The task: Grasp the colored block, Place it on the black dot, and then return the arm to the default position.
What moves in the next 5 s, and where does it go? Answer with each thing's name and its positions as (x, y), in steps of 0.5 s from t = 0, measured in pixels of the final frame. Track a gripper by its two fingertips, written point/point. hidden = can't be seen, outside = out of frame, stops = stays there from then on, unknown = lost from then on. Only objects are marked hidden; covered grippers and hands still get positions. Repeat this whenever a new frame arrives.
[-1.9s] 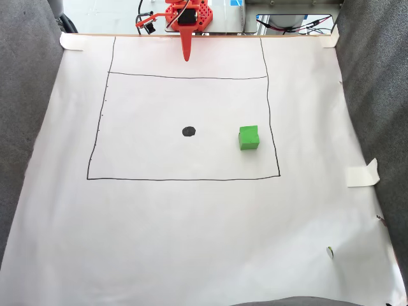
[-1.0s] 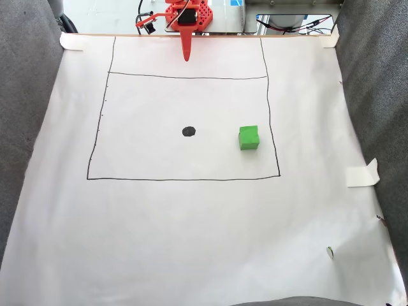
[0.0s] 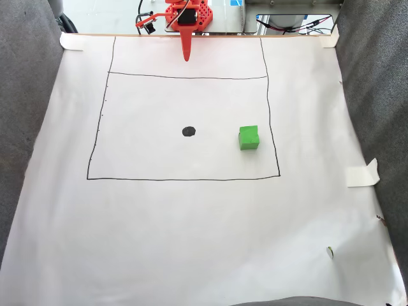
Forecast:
gripper: (187, 62)/(187, 62) (187, 62)/(187, 62) (188, 62)/(188, 62) (188, 59)/(188, 59) (192, 53)/(192, 53) (203, 55)/(203, 55) (209, 79)/(209, 79) (223, 96)/(223, 96) (244, 110)/(244, 110) (248, 119)/(249, 119) (243, 118)/(247, 126)

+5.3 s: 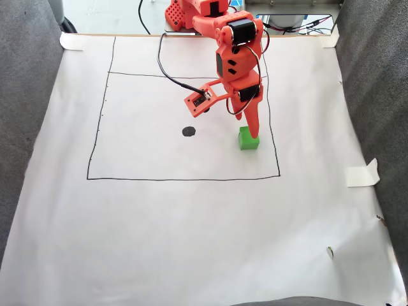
green block: (249, 138) (249, 138) (249, 138) (248, 136) (248, 125) (239, 104) (211, 87) (204, 95) (196, 104) (191, 111) (189, 117)
gripper: (239, 121)/(247, 137) (237, 122)/(246, 144) (236, 127)/(244, 145) (236, 129)/(240, 139) (237, 123)/(239, 128) (229, 106)/(229, 111) (204, 83)/(203, 87) (178, 83)/(176, 87) (183, 106)/(181, 111) (187, 106)/(185, 111) (186, 114)/(184, 119)

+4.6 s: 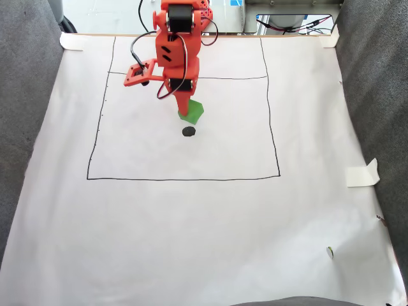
green block: (191, 112) (189, 118) (187, 125) stops
gripper: (187, 107)/(186, 112) (184, 115)/(182, 121) (185, 121)/(183, 126) (184, 122)/(182, 127) (183, 121)/(180, 132) (185, 117)/(181, 139) (185, 92)/(182, 110) (195, 60)/(195, 60) (186, 56)/(186, 56) (185, 54)/(185, 54) (182, 64)/(182, 64)

